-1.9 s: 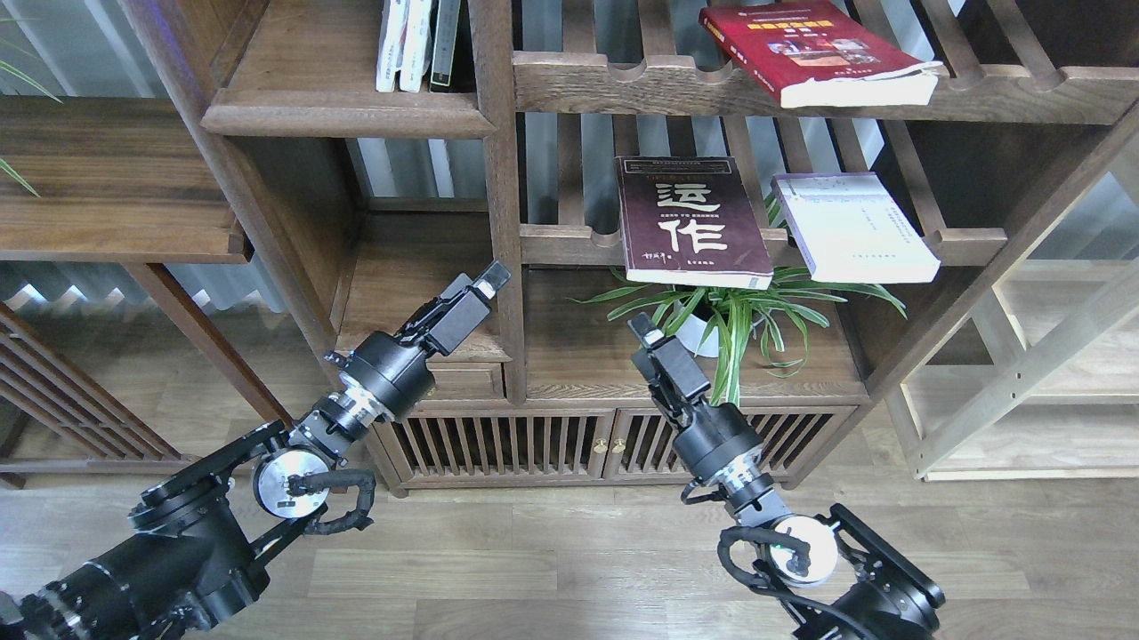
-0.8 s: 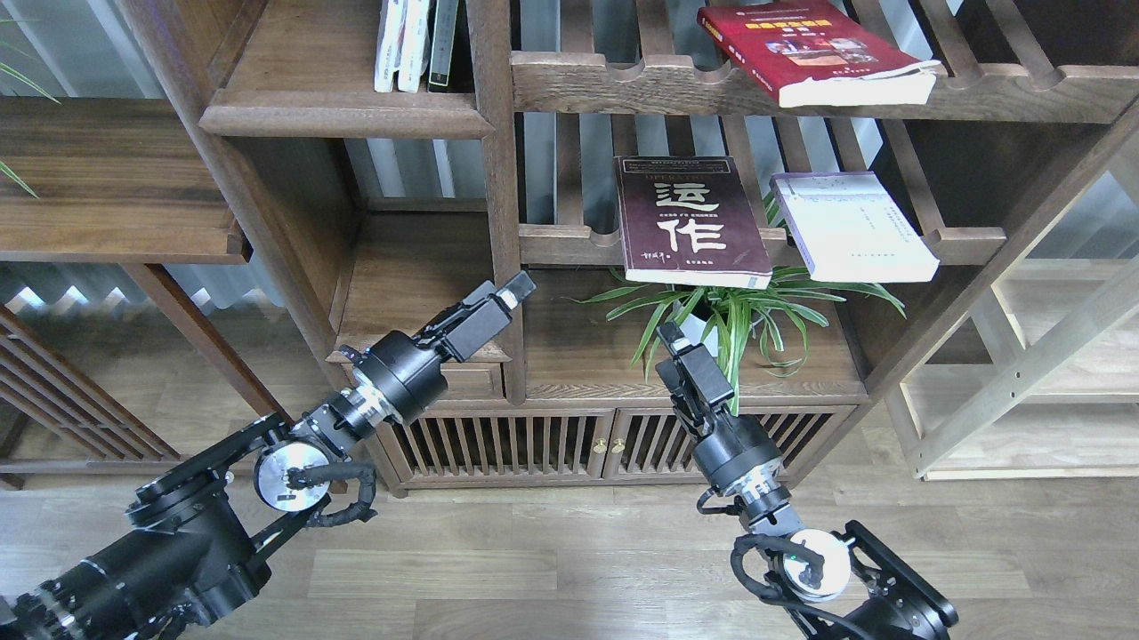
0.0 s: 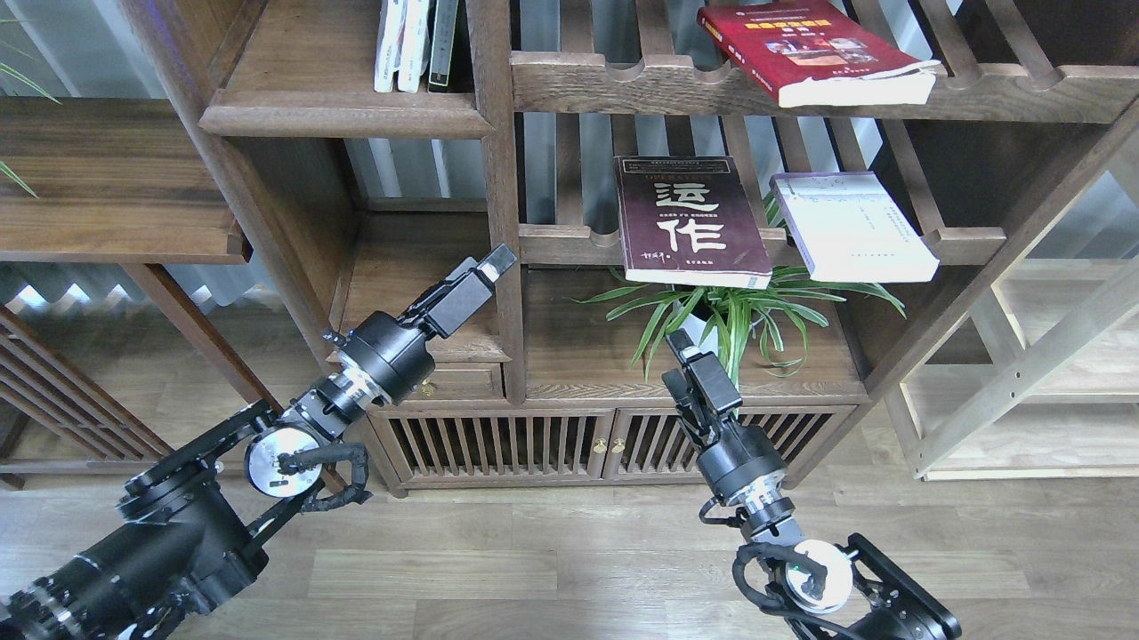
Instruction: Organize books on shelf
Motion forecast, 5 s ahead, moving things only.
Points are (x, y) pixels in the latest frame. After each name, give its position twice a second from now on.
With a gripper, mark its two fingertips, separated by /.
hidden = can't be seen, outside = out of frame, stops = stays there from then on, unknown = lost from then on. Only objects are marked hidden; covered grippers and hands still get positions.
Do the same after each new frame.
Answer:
maroon book with white Chinese characters: (690, 220) (690, 220) (690, 220) (690, 220) (690, 220) (690, 220) (691, 219) (693, 221) (643, 254) (612, 273) (617, 269)
robot's left gripper: (475, 228)/(528, 294) (469, 238)/(522, 303) (472, 260)/(522, 325) (475, 281)/(524, 346) (473, 281)/(522, 345) (471, 283)/(520, 347) (466, 281)/(516, 344) (458, 282)/(509, 344) (418, 283)/(472, 338) (394, 294)/(449, 345) (417, 299)/(476, 343)
robot's right gripper: (704, 342)/(637, 371) (724, 323)/(656, 344) (739, 290)/(674, 305) (765, 273)/(703, 281) (770, 273)/(709, 279) (751, 260)/(697, 269) (721, 263)/(715, 264) (722, 263)/(721, 263) (672, 302)/(672, 302) (637, 329)/(637, 329) (651, 315)/(651, 315)

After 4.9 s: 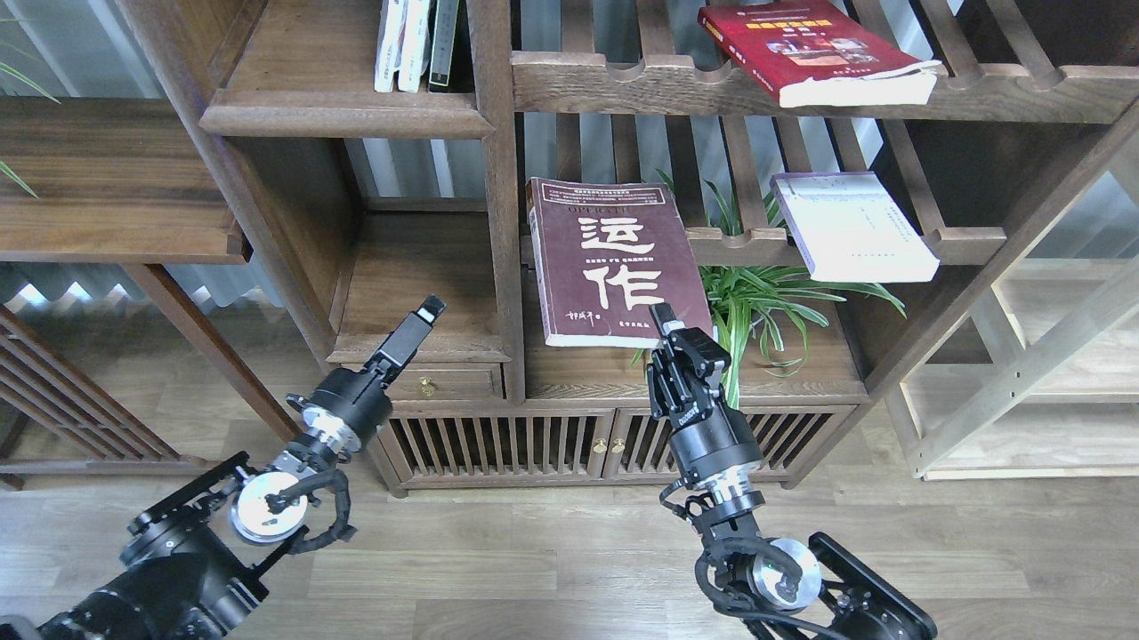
maroon book with white Chinese characters: (616, 261) (625, 303) (593, 348) (568, 369) (554, 373) (544, 369) (524, 363) (496, 356) (448, 291) (338, 187) (225, 94)
robot's left gripper: (408, 296)/(465, 344) (428, 292)/(488, 335) (458, 309)/(514, 354) (494, 368)/(545, 417) (491, 348)/(539, 393) (495, 361)/(505, 370) (507, 367)/(509, 369) (463, 343)/(463, 343) (412, 268)/(412, 268) (361, 200)/(361, 200) (142, 38)/(142, 38)
robot's right gripper: (647, 315)/(647, 315) (662, 356)/(662, 356) (617, 406)/(617, 406) (600, 411)/(600, 411) (593, 415)/(593, 415) (582, 412)/(582, 412) (595, 405)/(561, 421) (622, 376)/(558, 400) (697, 332)/(629, 344) (695, 319)/(626, 332) (690, 324)/(620, 338)

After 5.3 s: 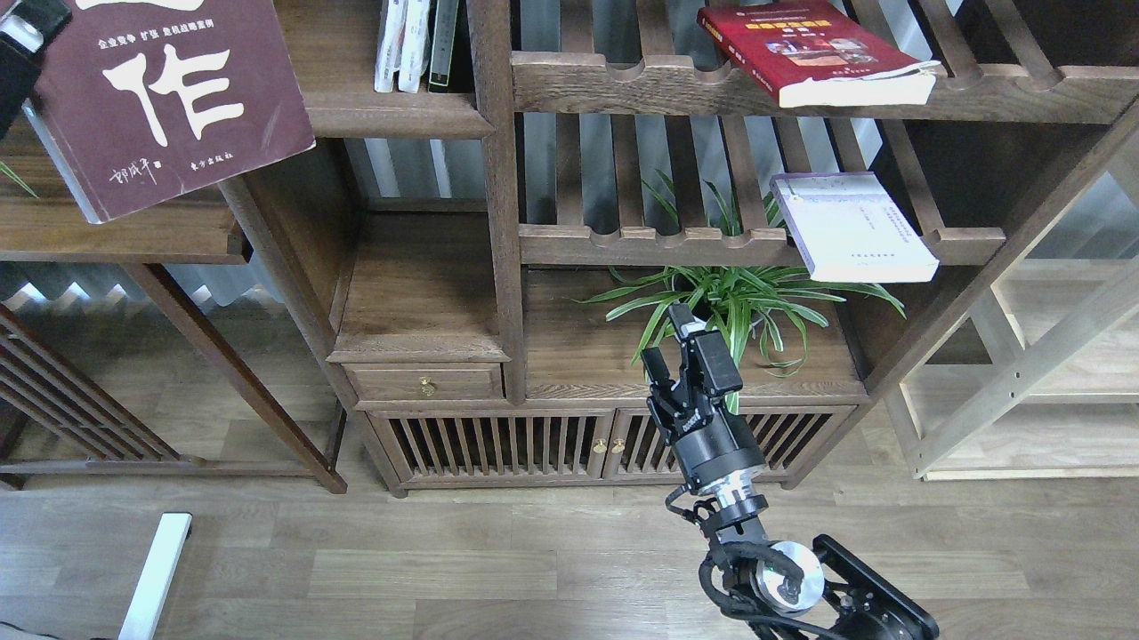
maroon book with white Chinese characters: (157, 60) (215, 21) (226, 14) (225, 6) (217, 4) (249, 3) (302, 2) (315, 7) (329, 17) (340, 22) (351, 25)
robot's right gripper: (687, 327)/(618, 342) (682, 331)/(613, 347) (683, 332)/(614, 349) (683, 329)/(613, 345) (677, 334)/(608, 351) (680, 332)/(611, 349) (685, 331)/(615, 347) (685, 337)/(616, 353) (686, 349)/(618, 364) (687, 348)/(619, 363) (699, 346)/(631, 361)

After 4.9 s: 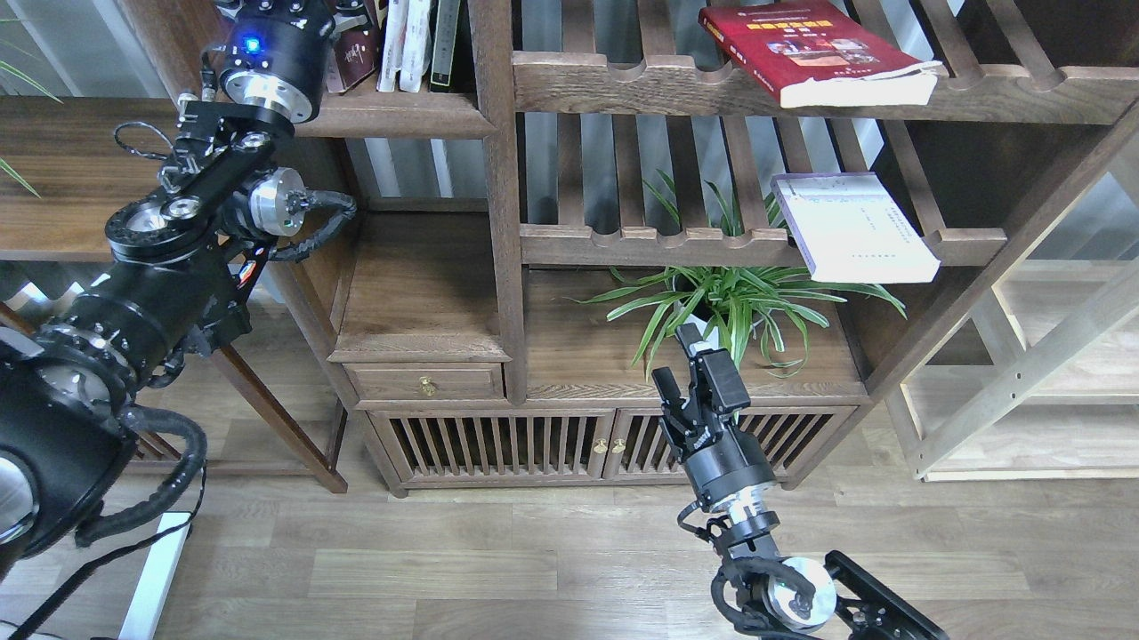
robot's left gripper: outside outside outside outside outside outside outside (437, 60)/(537, 147) (519, 186)/(583, 278) (565, 271)/(605, 367) (556, 288)/(596, 381)
robot's right gripper: (697, 347)/(629, 362) (711, 346)/(643, 362) (711, 353)/(643, 368) (717, 350)/(649, 366) (728, 306)/(657, 314) (726, 275)/(655, 283) (753, 275)/(682, 281) (833, 302)/(764, 295) (845, 290)/(785, 276) (851, 284)/(794, 270) (853, 269)/(806, 260)

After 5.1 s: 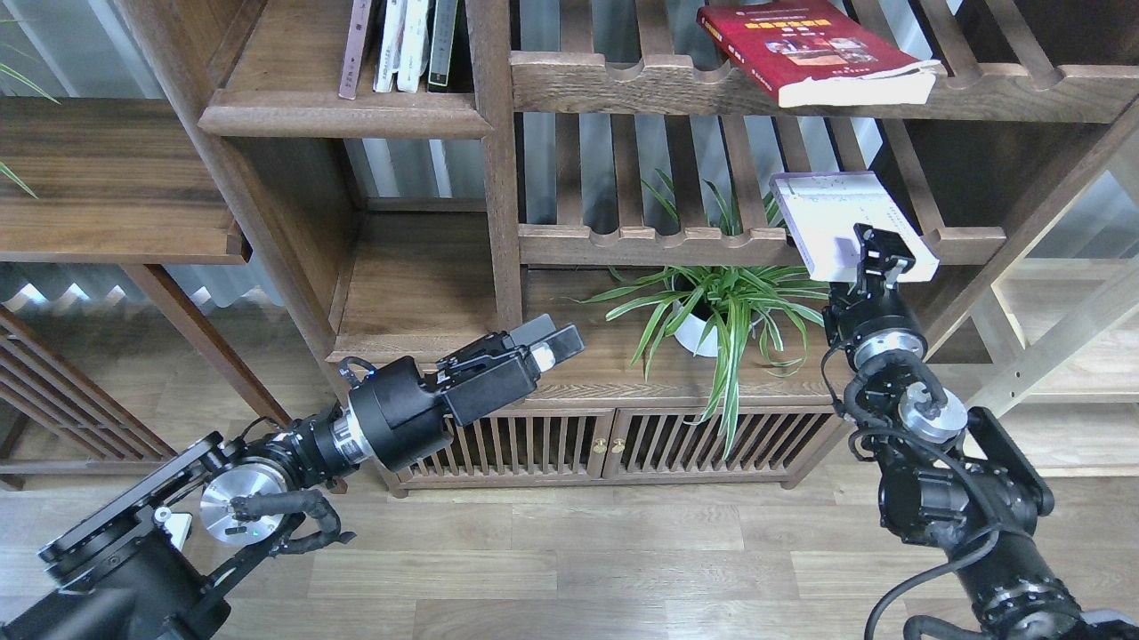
pale lavender-white book: (852, 226) (852, 226) (854, 221) (856, 215) (858, 208) (781, 244) (673, 279) (578, 300) (549, 314) stops
robot's left gripper: (557, 287)/(596, 382) (562, 288)/(601, 384) (563, 290)/(602, 385) (554, 284)/(594, 377) (495, 234)/(552, 310) (511, 244)/(563, 320) (497, 277)/(546, 349) (504, 280)/(554, 350) (505, 265)/(561, 330) (529, 277)/(569, 327) (540, 277)/(566, 310)
robot's right gripper: (859, 265)/(814, 257) (876, 264)/(844, 259) (856, 251)/(835, 248) (847, 244)/(844, 244) (860, 255)/(858, 255) (775, 309)/(773, 309) (694, 321)/(692, 322) (603, 342)/(601, 343) (577, 354)/(575, 355) stops

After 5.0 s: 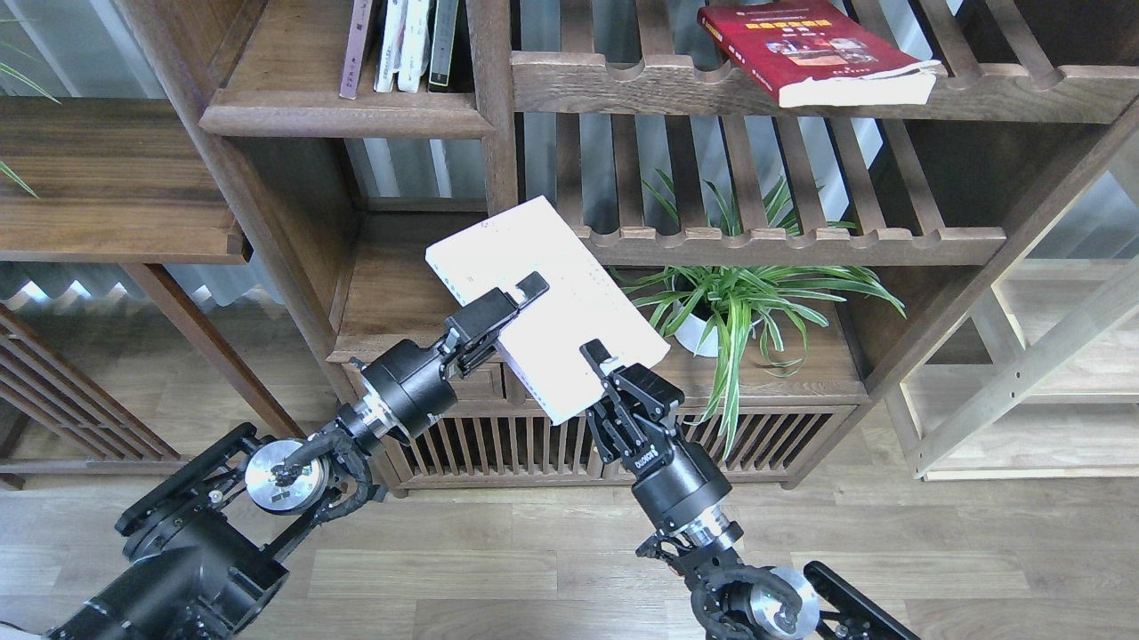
pale lavender-white book: (545, 309) (541, 299) (539, 290) (514, 265) (487, 238) (441, 192) (316, 75) (215, 29) (223, 13) (257, 6) (274, 4)
robot's left gripper: (540, 277)/(566, 309) (552, 287)/(553, 289) (543, 277)/(545, 279) (530, 278)/(532, 280) (518, 275)/(519, 279) (461, 195)/(461, 198) (305, 35)/(306, 38) outside outside outside outside
robot's right gripper: (573, 355)/(571, 356) (572, 355)/(570, 356) (598, 340)/(545, 365) (650, 321)/(586, 344) (715, 298)/(649, 318) (729, 307)/(664, 333) (739, 319)/(675, 346) (747, 325)/(683, 352) (754, 324)/(690, 351) (760, 326)/(695, 352) (762, 329)/(698, 355)

